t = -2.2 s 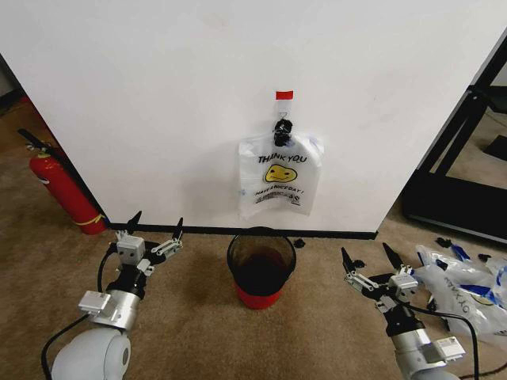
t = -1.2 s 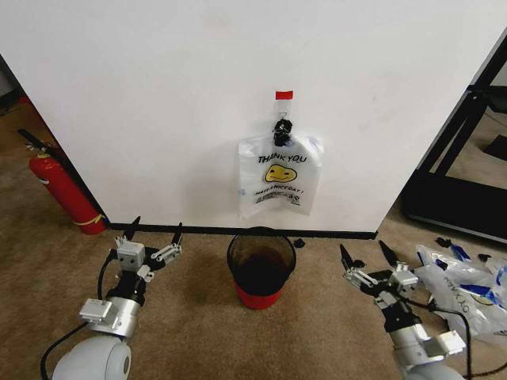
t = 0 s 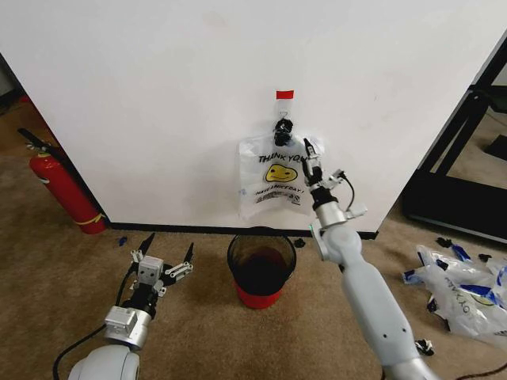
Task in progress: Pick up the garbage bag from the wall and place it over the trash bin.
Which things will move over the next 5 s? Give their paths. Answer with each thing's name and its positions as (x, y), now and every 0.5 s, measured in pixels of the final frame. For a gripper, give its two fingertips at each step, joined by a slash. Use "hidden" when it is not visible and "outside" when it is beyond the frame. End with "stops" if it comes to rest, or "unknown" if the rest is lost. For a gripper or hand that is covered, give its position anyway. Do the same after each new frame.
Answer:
robot's right gripper: (304, 157)/(307, 141) (282, 147)/(283, 132) (278, 149)/(278, 134) (278, 140)/(278, 125) (279, 140)/(278, 126) (283, 142)/(283, 130) (284, 145)/(284, 134) (291, 148)/(291, 137) (285, 145)/(285, 134) (284, 140)/(283, 134) (284, 141)/(284, 137)

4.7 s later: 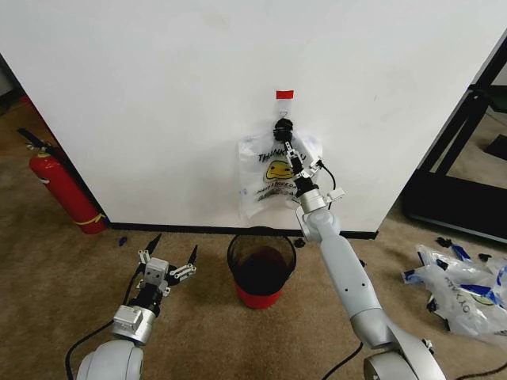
robot's right gripper: (285, 139)/(284, 135) (285, 140)/(284, 137) (286, 139)/(286, 139) (279, 146)/(278, 145) (276, 144)/(262, 156) (292, 125)/(278, 156) (301, 126)/(288, 151) (294, 130)/(286, 145) (289, 131)/(283, 143) (283, 139)/(283, 139) (287, 147)/(287, 147)

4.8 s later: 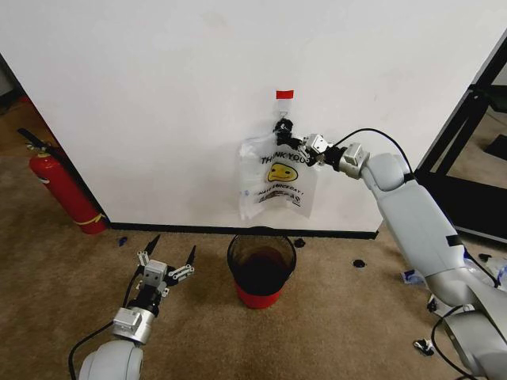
translucent plastic garbage bag with blue tape: (280, 174) (280, 176) (280, 176) (281, 181) (281, 185) (281, 186) stops
robot's right gripper: (286, 142)/(286, 142) (289, 162)/(289, 162) (287, 195)/(287, 195) (294, 229)/(294, 229) (298, 249)/(298, 249) (274, 242)/(274, 242) (261, 257)/(261, 257) (267, 249)/(267, 249) (280, 234)/(277, 241) (329, 211)/(321, 234) (328, 198)/(319, 223)

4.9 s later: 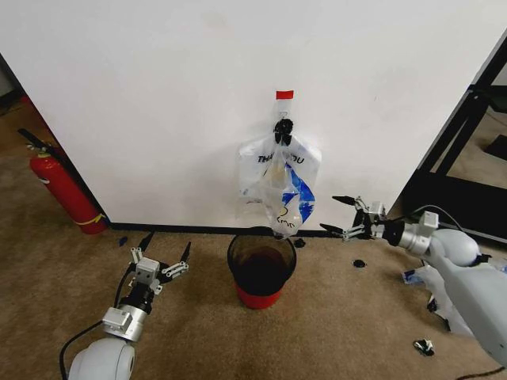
translucent plastic garbage bag with blue tape: (282, 189) (282, 189) (281, 189) (283, 190) (286, 186) (287, 185) (287, 185) (287, 185) (288, 185) (288, 189) (288, 202)
robot's left gripper: (154, 233)/(187, 243) (153, 235)/(186, 245) (152, 234)/(185, 244) (155, 233)/(187, 243) (186, 190)/(220, 206) (246, 171)/(262, 203) (261, 165)/(270, 197) (277, 172)/(282, 204) (268, 181)/(272, 202) (270, 185)/(271, 188) (270, 182)/(270, 182)
robot's right gripper: (330, 199)/(321, 223) (315, 199)/(311, 215) (307, 206)/(306, 213) (314, 212)/(314, 212) (321, 190)/(321, 190) (320, 188)/(320, 188) (319, 192)/(319, 192) (318, 194)/(318, 194) (321, 195)/(321, 195) (322, 195)/(322, 195) (329, 194)/(329, 194)

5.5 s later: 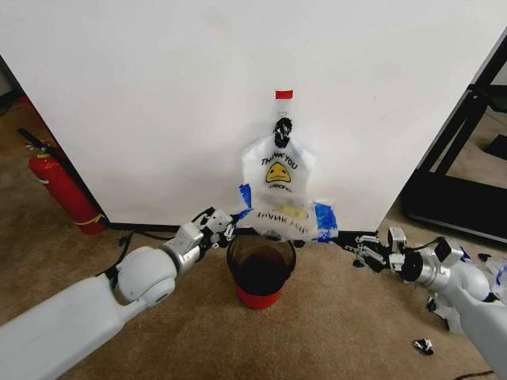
translucent plastic garbage bag with blue tape: (288, 216) (282, 208) (274, 204) (270, 214) (270, 232) (267, 250) (265, 259) (265, 266) (265, 271) (267, 271) (270, 273)
robot's left gripper: (236, 215)/(236, 215) (232, 189)/(232, 190) (230, 168)/(230, 168) (223, 164)/(223, 164) (234, 220)/(234, 220) (232, 243)/(232, 243) (237, 246)/(237, 246) (225, 268)/(225, 268) (225, 281)/(225, 281) (222, 248)/(222, 248) (220, 266)/(220, 267)
robot's right gripper: (334, 240)/(334, 240) (328, 221)/(328, 221) (334, 185)/(334, 185) (330, 180)/(330, 180) (316, 217)/(316, 217) (309, 241)/(309, 241) (309, 270)/(309, 270) (328, 287)/(328, 287) (322, 299)/(322, 299) (331, 290)/(331, 290) (334, 300)/(334, 300)

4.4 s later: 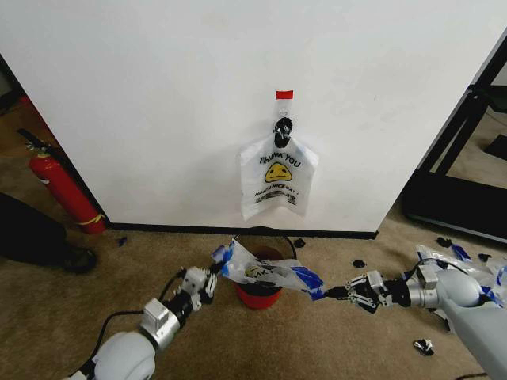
robot's left gripper: (222, 255)/(223, 255) (220, 263)/(220, 263) (222, 273)/(222, 273) (224, 288)/(224, 288) (219, 295)/(219, 295) (222, 295)/(222, 295) (226, 292)/(226, 292) (224, 291)/(224, 291) stops
robot's right gripper: (328, 292)/(328, 292) (334, 297)/(334, 297) (330, 307)/(330, 307) (328, 300)/(328, 300) (320, 294)/(320, 296) (320, 289)/(320, 289) (315, 291)/(315, 300) (320, 269)/(319, 296) (311, 278)/(311, 306) (313, 286)/(313, 295) (316, 296)/(316, 296)

